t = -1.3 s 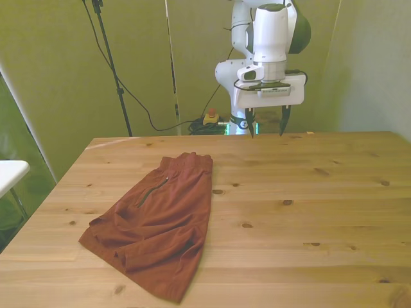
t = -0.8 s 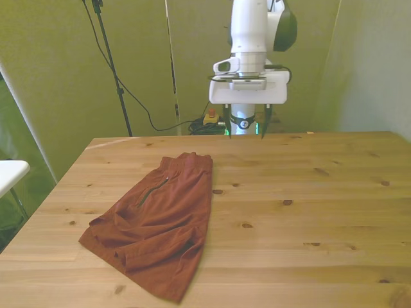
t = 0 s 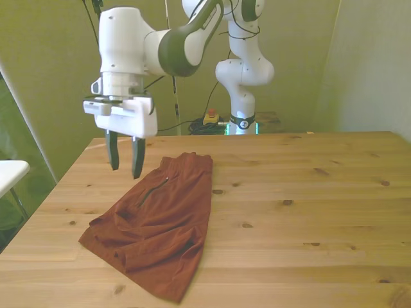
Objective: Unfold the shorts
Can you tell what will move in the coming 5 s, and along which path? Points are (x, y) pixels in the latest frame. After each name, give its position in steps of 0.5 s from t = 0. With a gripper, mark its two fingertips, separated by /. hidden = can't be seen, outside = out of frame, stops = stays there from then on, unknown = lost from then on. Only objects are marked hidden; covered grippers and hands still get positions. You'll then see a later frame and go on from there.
rust-brown shorts: (160, 227) (160, 227) (160, 227) (160, 227) (160, 227) (160, 226) (160, 226) (167, 226) (182, 227) (189, 228) (192, 229)
gripper: (115, 168)/(133, 177) (102, 203)/(115, 214) (108, 213)/(121, 225) (112, 216)/(124, 227) (115, 218)/(122, 224) (119, 221)/(120, 222) (122, 207)/(122, 207) (193, 180)/(193, 180) (279, 190)/(279, 190) (296, 200)/(296, 200) (297, 192)/(309, 192)

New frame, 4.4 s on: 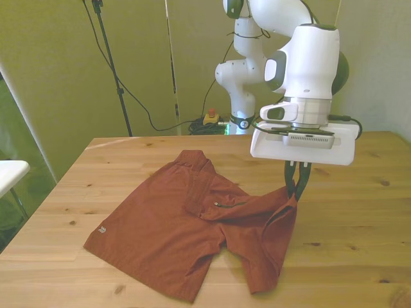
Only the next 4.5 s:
rust-brown shorts: (189, 228) (192, 229) (193, 229) (193, 229) (193, 229) (193, 229) (193, 229) (194, 229) (198, 225) (208, 216)
gripper: (293, 199)/(293, 199) (303, 197)/(311, 198) (241, 161)/(257, 162) (178, 176)/(210, 175) (170, 201)/(201, 197) (178, 212)/(208, 207) (185, 213)/(207, 209) (195, 214)/(204, 213) (220, 189)/(220, 189) (262, 156)/(262, 156)

